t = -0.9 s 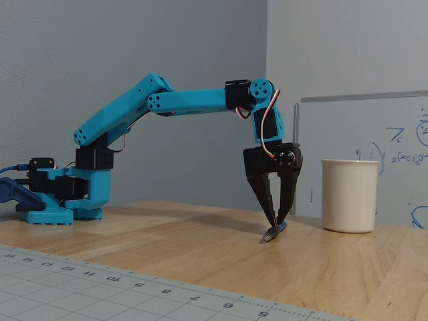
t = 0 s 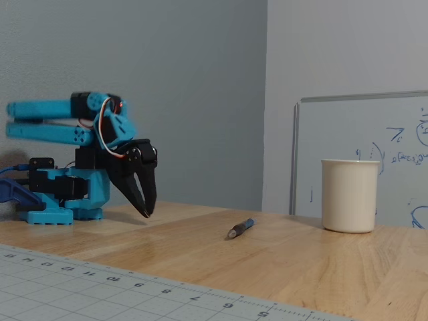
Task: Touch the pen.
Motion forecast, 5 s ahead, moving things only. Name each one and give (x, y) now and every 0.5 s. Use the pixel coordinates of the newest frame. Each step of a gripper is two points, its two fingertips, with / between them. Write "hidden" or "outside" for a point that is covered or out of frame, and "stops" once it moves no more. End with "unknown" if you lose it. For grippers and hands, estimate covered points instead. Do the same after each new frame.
black gripper: (147, 217)/(150, 215) (149, 217)/(152, 215) (150, 217)/(154, 215) (151, 217)/(154, 215) (151, 217)/(154, 215) (154, 213)/(157, 210) (171, 195)/(174, 192) (196, 170)/(200, 167) (221, 159)/(225, 156) (233, 194)/(236, 192) (237, 213)/(241, 211)

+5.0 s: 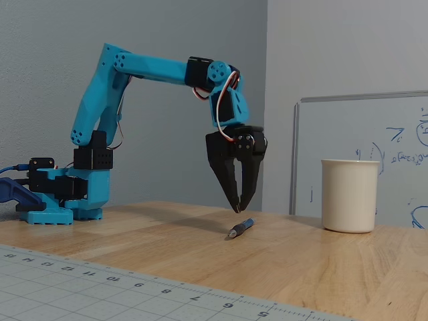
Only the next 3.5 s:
black gripper: (237, 213)/(241, 211) (230, 227)/(234, 227) (229, 230)/(233, 229) (229, 230)/(233, 229) (230, 229)/(234, 228) stops

